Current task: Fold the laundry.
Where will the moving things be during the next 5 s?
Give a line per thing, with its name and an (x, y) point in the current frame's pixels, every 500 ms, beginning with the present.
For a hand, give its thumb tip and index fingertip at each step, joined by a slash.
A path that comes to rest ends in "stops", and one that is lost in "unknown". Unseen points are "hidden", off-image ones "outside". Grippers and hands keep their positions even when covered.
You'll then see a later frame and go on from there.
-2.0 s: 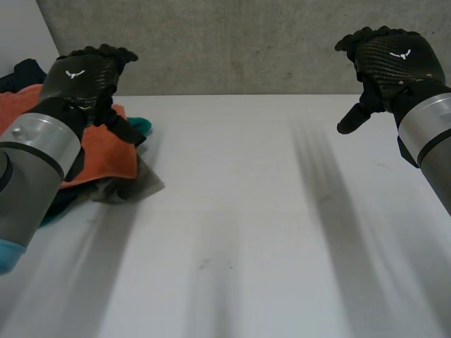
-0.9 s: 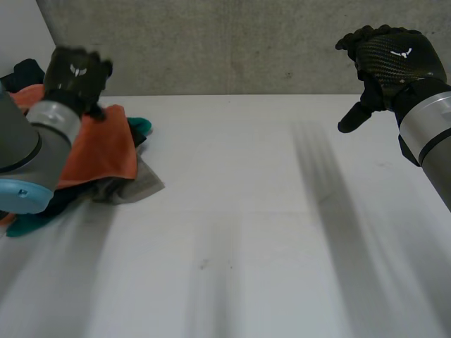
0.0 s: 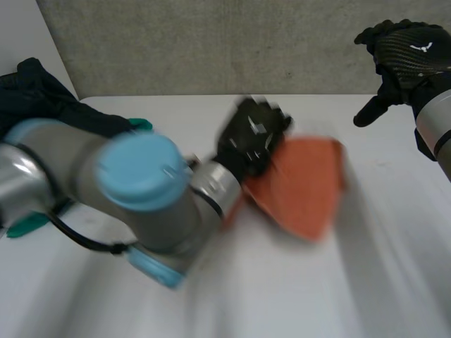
orange towel: (288, 184) (323, 227) (315, 221) (314, 213) (269, 184) (249, 207) (260, 205) (285, 199) (268, 161) (237, 74) (227, 196)
left robot hand: (266, 168)/(289, 127) (183, 192)/(207, 125) (202, 192)/(220, 150) (210, 181)/(223, 151) (201, 167)/(211, 137) (202, 192)/(212, 163) (200, 187)/(209, 157) (199, 189)/(208, 161) (195, 143)/(204, 118) (167, 115)/(177, 77) (164, 215)/(180, 155)
right robot hand: (357, 123)/(357, 42) (366, 217)/(333, 155) (352, 252)/(325, 191) (337, 239)/(327, 213) (343, 159)/(331, 123) (296, 194)/(285, 143) (282, 199)/(278, 161) (328, 169)/(313, 146) (333, 140)/(320, 120) (346, 107)/(334, 83) (348, 217)/(340, 197)

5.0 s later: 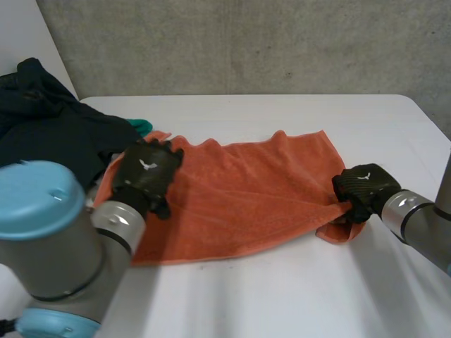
orange towel: (227, 196) (227, 199) (227, 199) (240, 202) (264, 211) (273, 219) (275, 220) (283, 207) (283, 176) (273, 82) (272, 177)
left robot hand: (164, 215)/(180, 155) (122, 268)/(149, 214) (118, 268)/(145, 223) (110, 235)/(129, 205) (110, 221)/(129, 186) (148, 279)/(174, 229) (161, 265)/(179, 224) (151, 227)/(166, 197) (145, 158)/(157, 135) (130, 88)/(138, 63) (143, 167)/(151, 142)
right robot hand: (348, 217)/(340, 197) (359, 213)/(350, 194) (357, 216)/(348, 196) (380, 207)/(370, 188) (409, 198)/(397, 179) (392, 213)/(380, 193) (387, 221)/(374, 200) (396, 213)/(385, 195) (416, 164)/(404, 146) (414, 95)/(402, 74) (367, 206)/(359, 188)

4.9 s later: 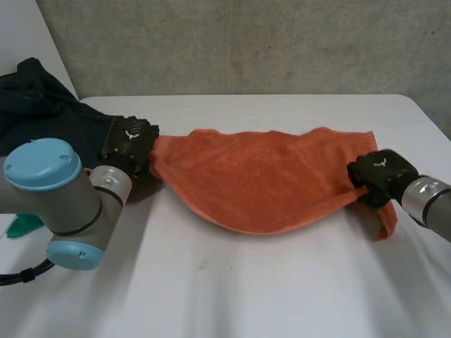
orange towel: (271, 177) (275, 176) (271, 202) (278, 210) (277, 191) (273, 192) (272, 192) (265, 196) (259, 199) (248, 198) (237, 199)
left robot hand: (147, 169)/(155, 144) (127, 159)/(137, 137) (116, 232)/(131, 206) (131, 208)/(144, 184) (140, 178)/(150, 147) (139, 177)/(154, 119) (142, 198)/(160, 139) (156, 191)/(175, 129) (170, 184)/(190, 119) (165, 185)/(182, 120) (177, 183)/(189, 116)
right robot hand: (366, 201)/(355, 184) (374, 225)/(376, 201) (434, 256)/(419, 234) (438, 223)/(420, 202) (406, 162)/(391, 137) (411, 172)/(400, 125) (407, 210)/(400, 188) (350, 207)/(333, 170) (292, 204)/(265, 152) (255, 200)/(227, 163) (248, 192)/(227, 154)

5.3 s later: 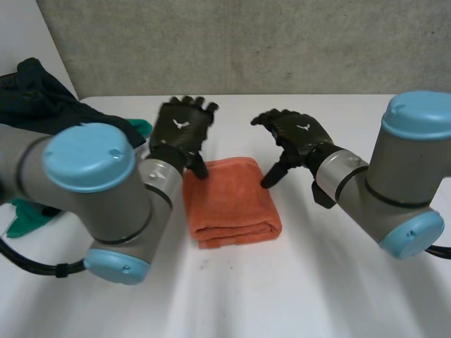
orange towel: (230, 203) (230, 204) (227, 204) (297, 163) (373, 128) (417, 139) stops
dark shorts: (58, 135) (58, 135) (58, 135) (58, 135) (58, 135) (58, 135) (60, 132) (63, 129) (147, 156) (278, 201) (287, 204)
left robot hand: (203, 175)/(214, 107) (197, 222)/(212, 164) (210, 186)/(246, 117) (214, 176)/(252, 105) (214, 172)/(251, 103) (216, 185)/(252, 122) (148, 150)/(173, 102) (80, 114)/(94, 81) (149, 130)/(166, 105) (266, 206)/(295, 171) (196, 233)/(216, 201)
right robot hand: (265, 184)/(254, 123) (270, 216)/(251, 165) (263, 236)/(253, 182) (324, 183)/(325, 146) (394, 130)/(404, 109) (437, 145)/(450, 128) (405, 171)/(404, 136) (373, 196)/(359, 144) (367, 201)/(348, 137) (386, 204)/(362, 138) (368, 236)/(341, 192)

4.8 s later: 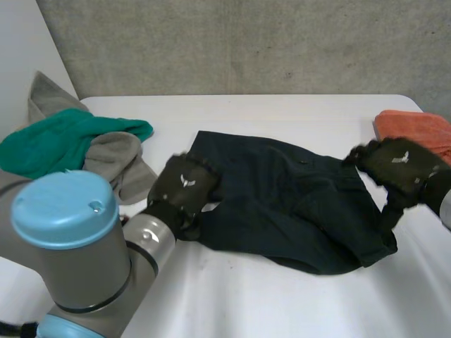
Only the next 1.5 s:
dark shorts: (289, 203) (279, 192) (242, 159) (196, 220)
left robot hand: (195, 234)/(220, 192) (184, 199)/(199, 175) (141, 72)/(157, 36) (170, 103)/(177, 39)
right robot hand: (384, 229)/(345, 163) (362, 212)/(347, 191) (389, 94)/(376, 71) (333, 114)/(323, 56)

